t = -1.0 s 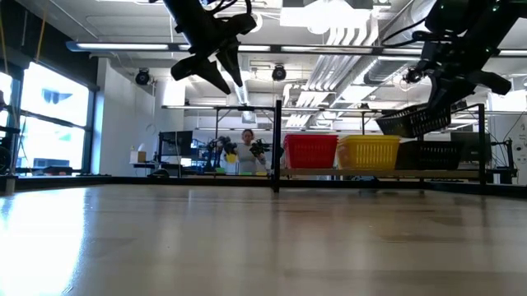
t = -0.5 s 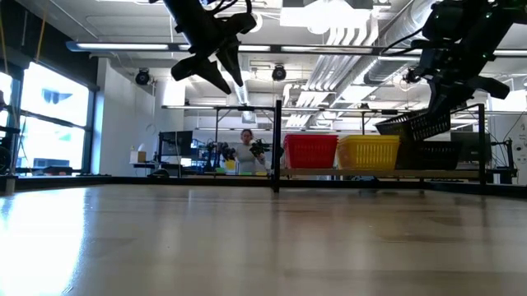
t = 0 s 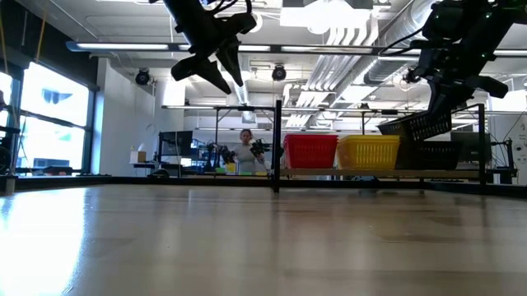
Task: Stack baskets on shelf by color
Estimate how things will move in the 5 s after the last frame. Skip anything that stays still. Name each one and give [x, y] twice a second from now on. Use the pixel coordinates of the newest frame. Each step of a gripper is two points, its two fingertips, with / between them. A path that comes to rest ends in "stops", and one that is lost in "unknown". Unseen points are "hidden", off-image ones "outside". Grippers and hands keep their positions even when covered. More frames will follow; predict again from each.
black plastic basket: [415, 127] [426, 144] [431, 151] stops
robot's left gripper: [231, 93]/[241, 87] [231, 93]/[241, 87] [231, 93]/[241, 87] [232, 70]/[240, 61] [210, 37]/[216, 26] [168, 30]/[165, 14] [136, 33]/[127, 17] [127, 66]/[115, 53] [125, 85]/[113, 74] [136, 99]/[130, 91] [136, 98]/[130, 91]
robot's right gripper: [430, 121]/[430, 121] [432, 122]/[429, 120] [434, 117]/[430, 115] [390, 68]/[391, 71] [363, 23]/[364, 29] outside outside outside [413, 17]/[414, 25] [399, 64]/[399, 70] [401, 87]/[401, 93]

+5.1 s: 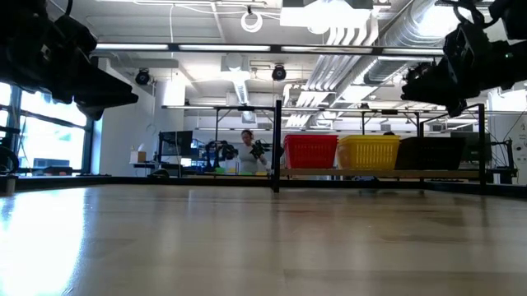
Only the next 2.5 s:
robot's right gripper: [402, 91]/[401, 96] [403, 102]/[403, 107] stops

